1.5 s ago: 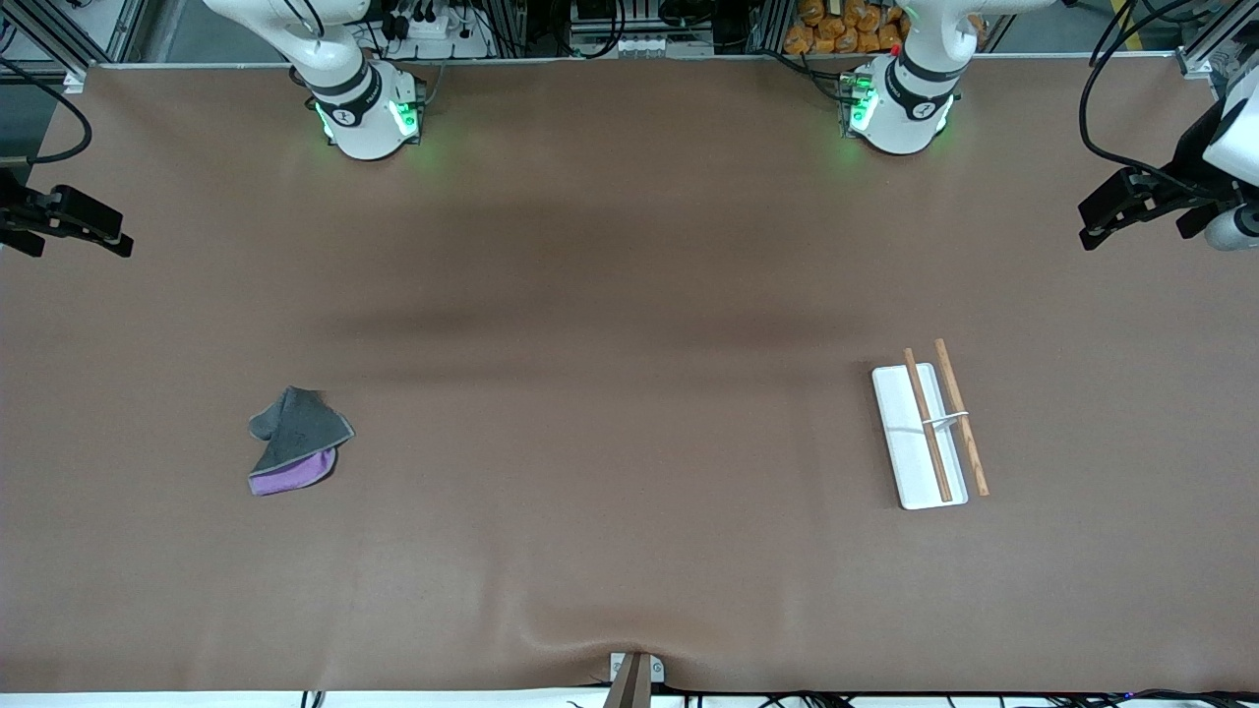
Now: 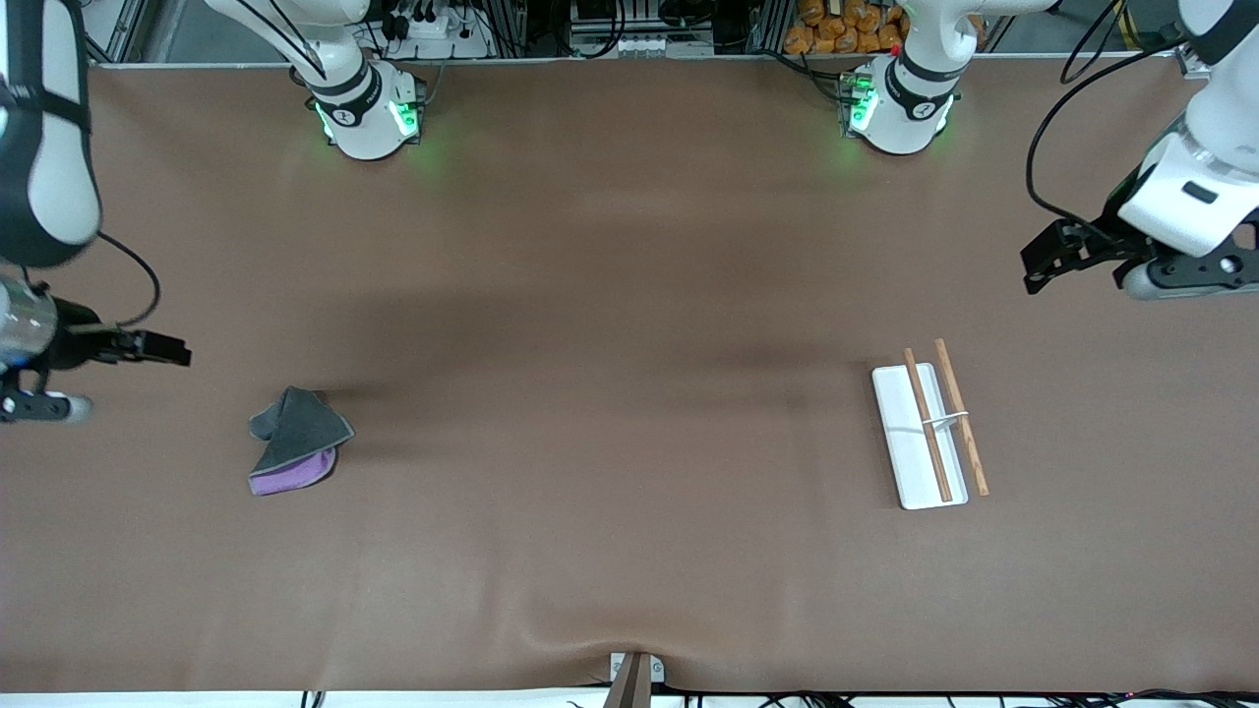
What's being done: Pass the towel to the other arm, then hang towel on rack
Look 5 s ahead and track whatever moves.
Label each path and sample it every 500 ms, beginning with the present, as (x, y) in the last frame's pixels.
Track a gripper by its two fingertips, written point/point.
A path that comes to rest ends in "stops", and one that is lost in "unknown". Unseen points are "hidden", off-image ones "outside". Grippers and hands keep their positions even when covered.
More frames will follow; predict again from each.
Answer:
gray and purple towel: (299, 441) (299, 441) (299, 441) (299, 441) (296, 441) (285, 441) (273, 441) (269, 440) (280, 437) (332, 426) (407, 403)
robot's left gripper: (1029, 290)/(1111, 284) (1023, 299)/(1103, 295) (1027, 302)/(1108, 297) (1027, 302)/(1108, 297) (1027, 302)/(1108, 297) (1027, 302)/(1108, 297) (1015, 300)/(1095, 297) (1016, 301)/(1096, 298) (1015, 301)/(1095, 298) (983, 307)/(1056, 305) (928, 342)/(995, 334)
robot's right gripper: (119, 358)/(186, 360) (170, 414)/(230, 415) (227, 425)/(281, 425) (261, 424)/(309, 425) (269, 426)/(311, 428) (299, 428)/(303, 428) (285, 432)/(287, 432) (231, 426)/(233, 426) (255, 417)/(257, 416) (322, 405)/(325, 404) (402, 380)/(405, 379)

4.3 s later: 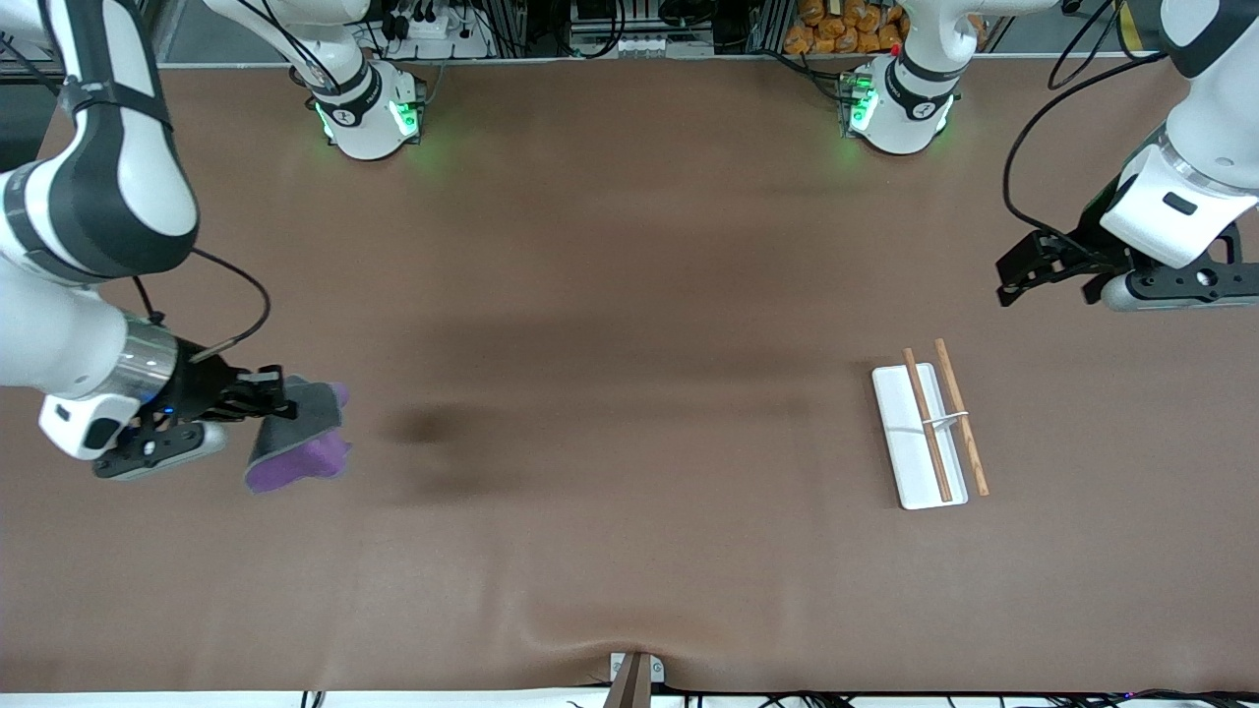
gray and purple towel: (299, 435) (382, 413) (449, 389) (559, 384) (661, 379) stops
robot's left gripper: (1004, 301)/(1082, 298) (955, 332)/(1025, 328) (879, 357)/(941, 343) (798, 384)/(849, 362) (747, 393)/(789, 366) (732, 427)/(763, 392) (708, 436)/(729, 398) (676, 419)/(695, 378) (671, 412)/(685, 378) (668, 406)/(678, 378) (669, 397)/(672, 391)
robot's right gripper: (289, 413)/(291, 412) (373, 390)/(375, 389) (443, 365)/(445, 364) (559, 358)/(562, 357) (662, 347)/(664, 345) stops

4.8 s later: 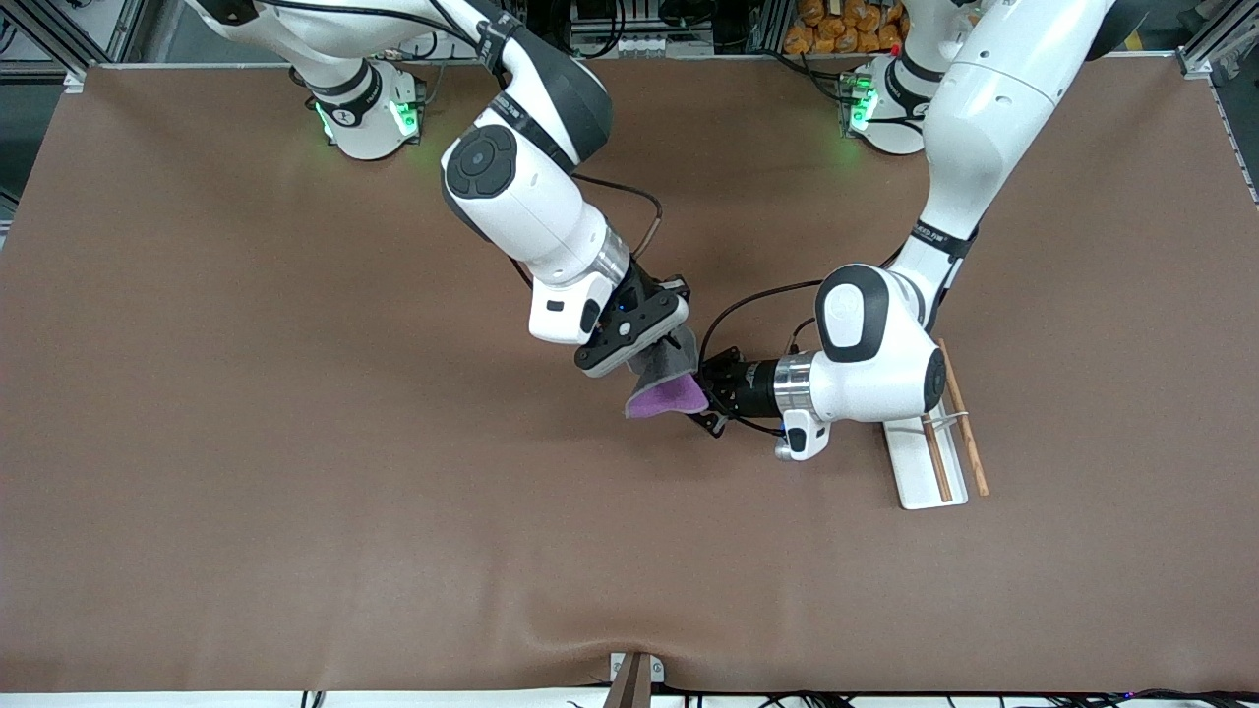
gray and purple towel: (665, 376) (667, 378) (728, 398) (841, 423) (828, 400) (825, 378) (894, 382) (964, 386) (997, 380) (998, 369) (994, 369)
robot's left gripper: (668, 401)/(673, 386) (676, 404)/(677, 403) (733, 422)/(734, 421) (807, 409)/(808, 408) (864, 399)/(865, 399) (888, 398)/(889, 397) (944, 382)/(945, 381) (1001, 355)/(1002, 355) (1041, 344)/(1042, 344) (1052, 344)/(1053, 344) (1051, 348)/(1052, 348)
robot's right gripper: (672, 347)/(675, 346) (671, 349)/(673, 347) (667, 352)/(673, 348) (628, 376)/(675, 347) (579, 388)/(640, 355) (498, 385)/(561, 358) (358, 391)/(422, 365) (248, 371)/(319, 352) (165, 332)/(241, 317) (104, 281)/(184, 275) (63, 254)/(140, 254)

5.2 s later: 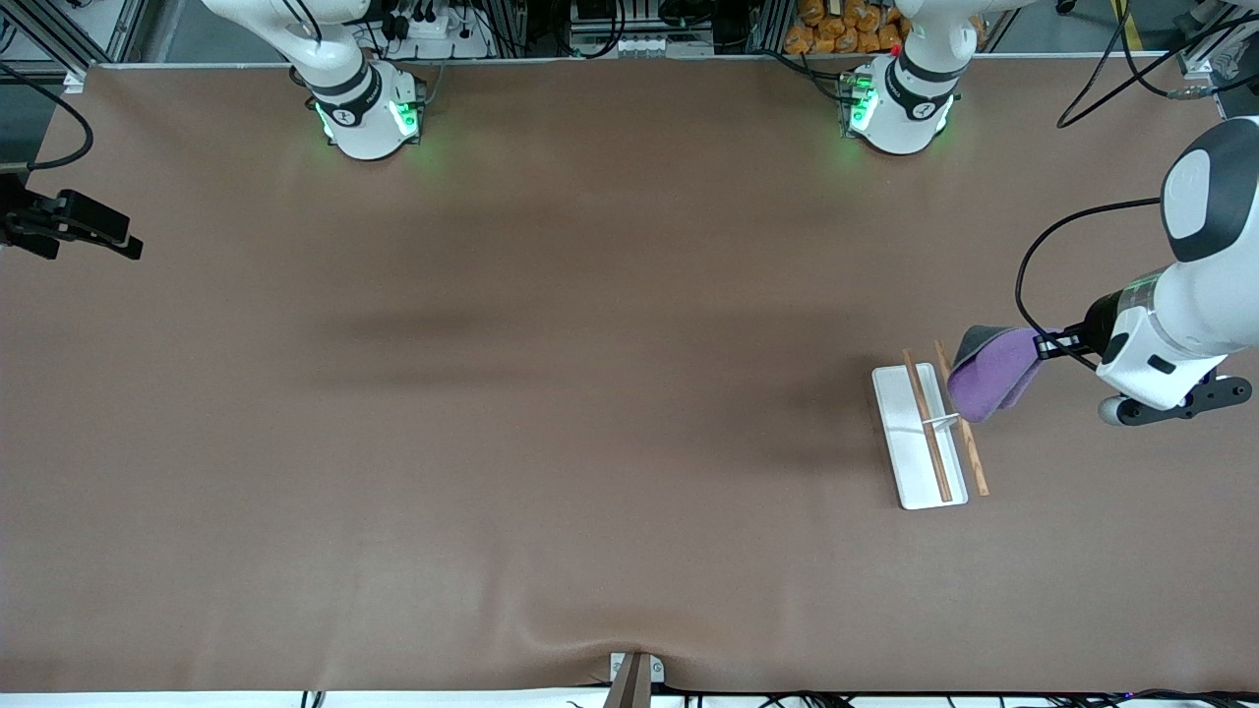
gray and purple towel: (993, 372) (985, 388) (974, 405) (966, 417) (951, 420) stops
robot's left gripper: (1046, 350)/(1048, 350) (1035, 367)/(1036, 367) (1025, 385)/(1026, 385) (1010, 398)/(1011, 398) (996, 415)/(997, 415) (970, 434)/(971, 434) (965, 445)/(966, 445) (957, 459)/(958, 459) (937, 470)/(963, 466) (935, 482)/(996, 474) (964, 457)/(1031, 448)

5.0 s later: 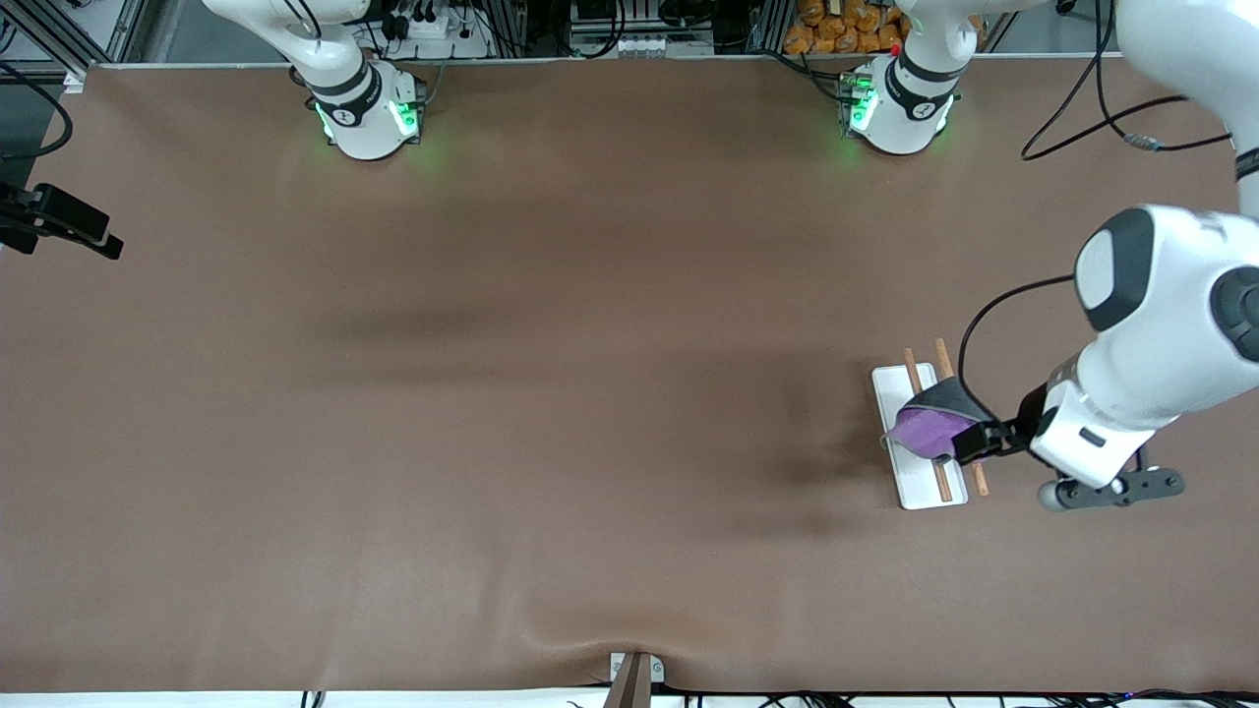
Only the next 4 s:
robot's left gripper: (963, 458)/(1030, 449) (996, 411)/(1071, 402) (1035, 351)/(1118, 340) (1053, 310)/(1139, 300) (1076, 276)/(1161, 267) (1072, 248)/(1157, 239) (1066, 239)/(1151, 230) (1065, 228)/(1150, 219) (1071, 223)/(1157, 216)

